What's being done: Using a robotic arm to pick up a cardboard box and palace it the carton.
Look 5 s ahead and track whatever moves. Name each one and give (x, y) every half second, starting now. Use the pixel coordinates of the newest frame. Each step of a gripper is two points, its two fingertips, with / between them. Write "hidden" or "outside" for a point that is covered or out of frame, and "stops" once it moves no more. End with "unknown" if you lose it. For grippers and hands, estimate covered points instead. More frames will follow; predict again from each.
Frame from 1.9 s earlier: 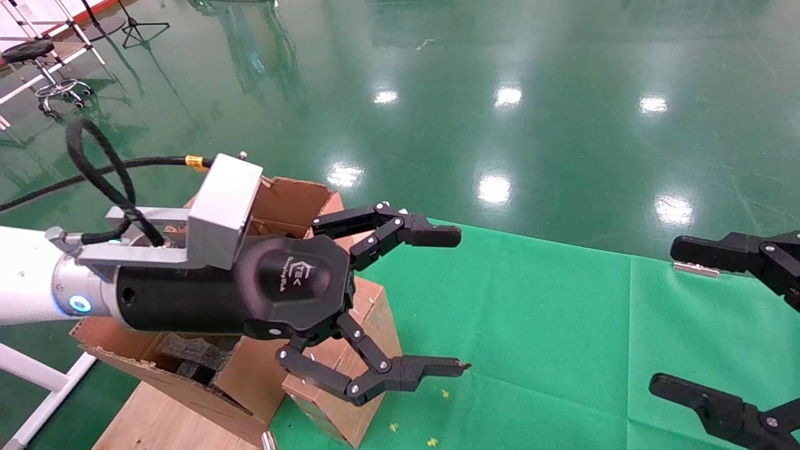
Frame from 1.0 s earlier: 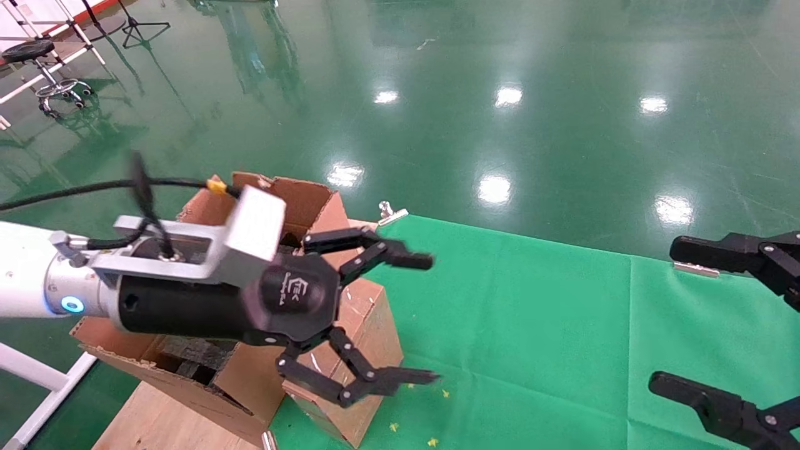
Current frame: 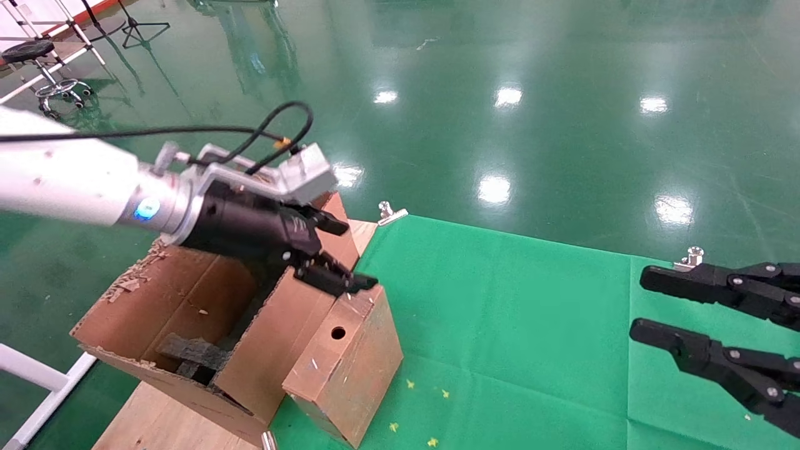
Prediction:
small brown cardboard box: (344, 361) (344, 361) (344, 361) (343, 362) (342, 362) (341, 349) (275, 179) (200, 205) (187, 245) (189, 274) (192, 298)
left gripper: (349, 229)/(378, 283) (348, 261)/(384, 309) (341, 297)/(376, 344) (346, 306)/(376, 343) (351, 314)/(375, 343) (352, 304)/(372, 326) (267, 132)/(288, 150) (187, 165)/(207, 178) (177, 210)/(197, 223) (184, 243)/(202, 257) (191, 270)/(208, 285)
right gripper: (640, 278)/(630, 329) (638, 295)/(634, 309) (639, 299)/(635, 306) (645, 284)/(636, 327) (652, 268)/(638, 347) (661, 254)/(641, 368) (670, 248)/(649, 381) stops

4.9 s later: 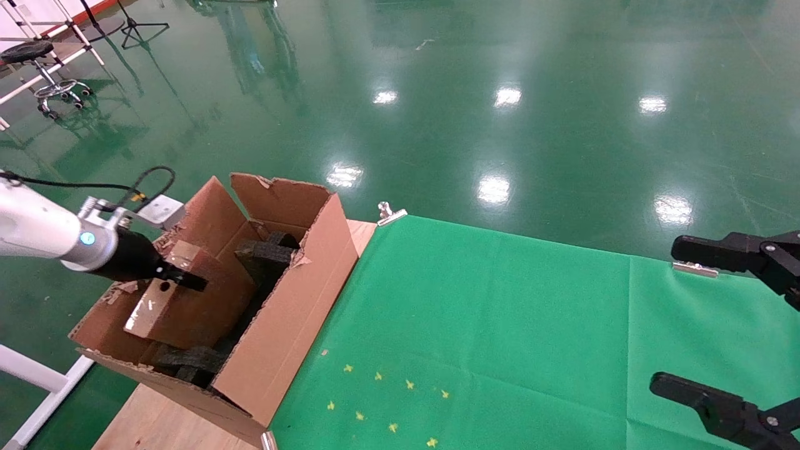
small brown cardboard box: (191, 297) (197, 299) (202, 296) (233, 325) (245, 336) stops
left gripper: (189, 270)/(206, 285) (198, 272)/(216, 285) (196, 275)/(216, 290) (212, 234)/(241, 253) (228, 194)/(263, 219) (267, 174)/(301, 205) (324, 176)/(353, 220) (382, 184)/(406, 246) (436, 213)/(451, 315) (461, 237)/(470, 369) (462, 239)/(471, 373)

